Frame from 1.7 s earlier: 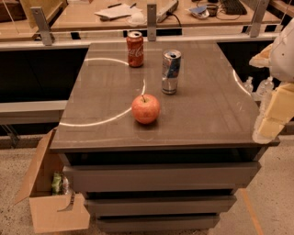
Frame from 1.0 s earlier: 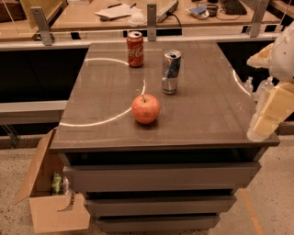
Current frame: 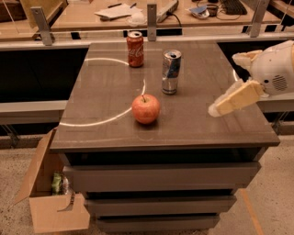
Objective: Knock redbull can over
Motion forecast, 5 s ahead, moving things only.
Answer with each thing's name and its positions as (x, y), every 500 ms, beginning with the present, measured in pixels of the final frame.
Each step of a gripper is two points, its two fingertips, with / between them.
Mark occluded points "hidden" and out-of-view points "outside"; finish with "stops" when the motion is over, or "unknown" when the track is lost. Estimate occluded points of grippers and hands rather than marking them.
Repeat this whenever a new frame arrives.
blue and silver Red Bull can: (171, 72) (171, 72) (171, 72) (171, 72) (171, 72) (171, 72) (171, 71) (172, 66) (171, 58) (167, 53) (165, 53)
robot gripper: (211, 111)/(234, 57) (196, 97)/(223, 56) (188, 93)/(218, 57) (183, 92)/(213, 57) (174, 87)/(202, 55) (165, 83)/(189, 54) (159, 78)/(176, 58) (156, 71)/(168, 56) (156, 65)/(167, 47) (155, 63)/(162, 42) (154, 65)/(159, 43)

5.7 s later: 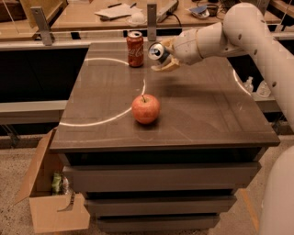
blue and silver Red Bull can: (162, 53) (157, 56) (153, 62) (149, 68) (144, 75) (136, 75) (136, 75) stops
robot gripper: (153, 68)/(155, 44) (149, 72)/(149, 48) (147, 77)/(144, 56) (149, 82)/(140, 53) (151, 87)/(137, 50) (152, 89)/(138, 41) (152, 90)/(138, 39) (152, 90)/(138, 39) (152, 90)/(138, 39) (152, 89)/(138, 41) (153, 89)/(138, 50)

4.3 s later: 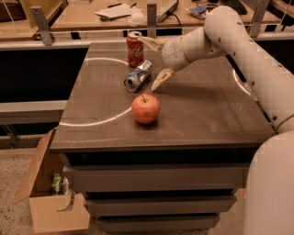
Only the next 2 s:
robot gripper: (152, 90)/(138, 39) (152, 89)/(138, 47) (148, 77)/(140, 54) (146, 55)/(145, 49) (153, 26)/(153, 21)

